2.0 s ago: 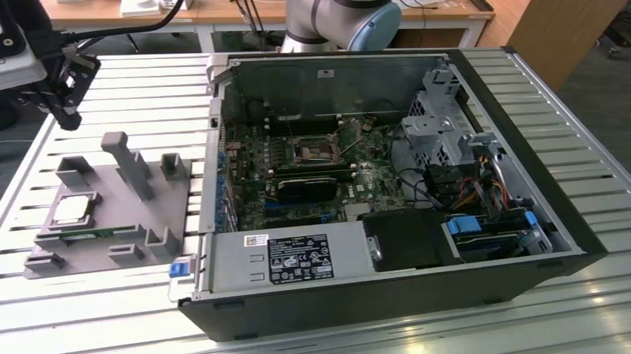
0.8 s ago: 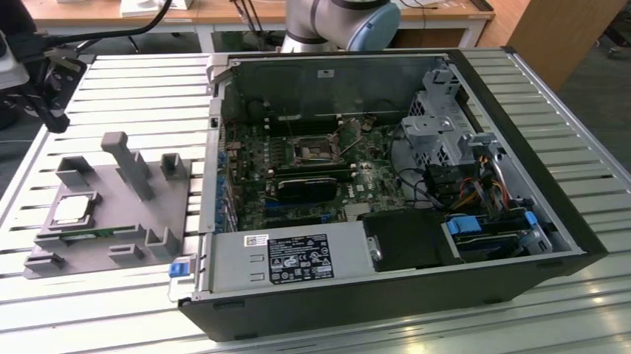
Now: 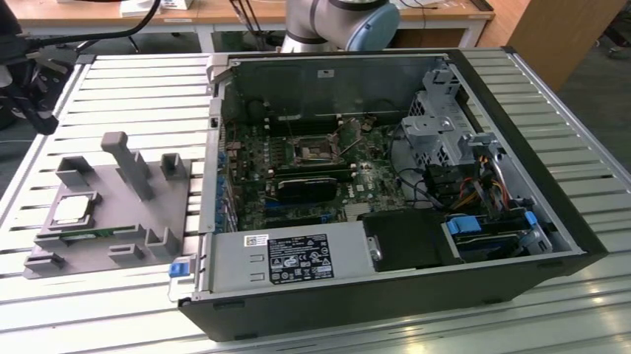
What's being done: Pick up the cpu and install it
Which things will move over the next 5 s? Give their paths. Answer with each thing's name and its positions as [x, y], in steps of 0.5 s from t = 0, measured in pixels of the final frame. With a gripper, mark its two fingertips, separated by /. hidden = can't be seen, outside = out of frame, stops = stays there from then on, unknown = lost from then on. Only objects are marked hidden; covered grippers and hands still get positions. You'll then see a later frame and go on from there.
gripper: [62, 149]/[61, 149] [55, 150]/[55, 150] [47, 152]/[46, 152] [41, 152]/[40, 152] [35, 153]/[34, 153] stops

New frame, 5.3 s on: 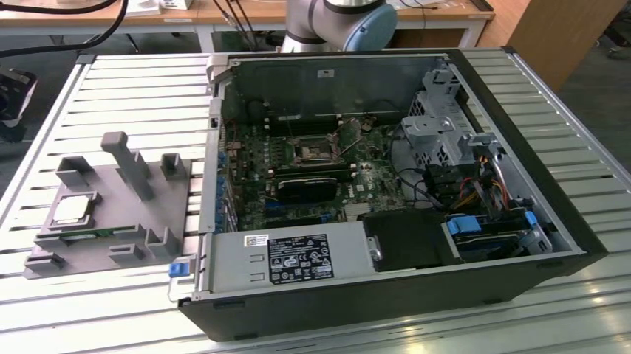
gripper: [32, 157]/[32, 157] [33, 158]/[33, 158] [34, 159]/[33, 159] [35, 159]/[34, 159] [36, 160]/[35, 160] [36, 161]/[36, 161] [37, 162]/[37, 162] [38, 163]/[38, 163] [39, 164]/[39, 164] stops

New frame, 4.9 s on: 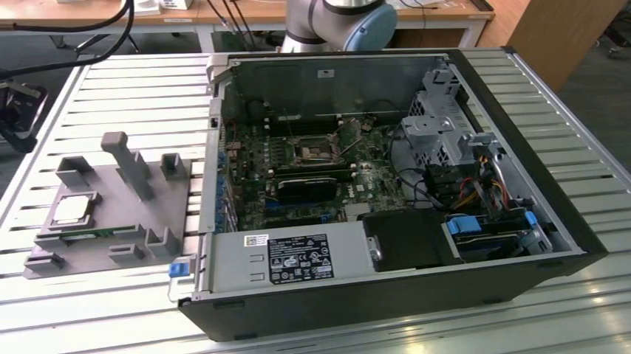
gripper: [42, 166]/[42, 166] [45, 168]/[45, 168] [48, 171]/[48, 171] [50, 176]/[50, 176] [52, 182]/[50, 182] [61, 186]/[46, 187] [72, 191]/[40, 192] [78, 193]/[37, 196] [79, 195]/[39, 199] stops

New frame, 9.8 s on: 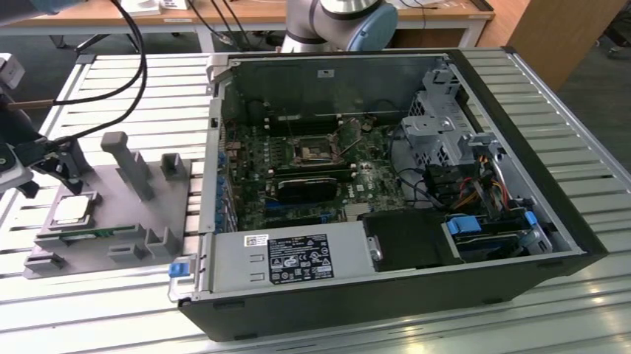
gripper: [88, 203]/[49, 207] [89, 204]/[50, 208] [90, 205]/[52, 209] [91, 206]/[53, 210] [92, 208]/[54, 211] [93, 209]/[56, 213] [94, 210]/[57, 214] [96, 212]/[59, 215] [97, 213]/[60, 217] stops

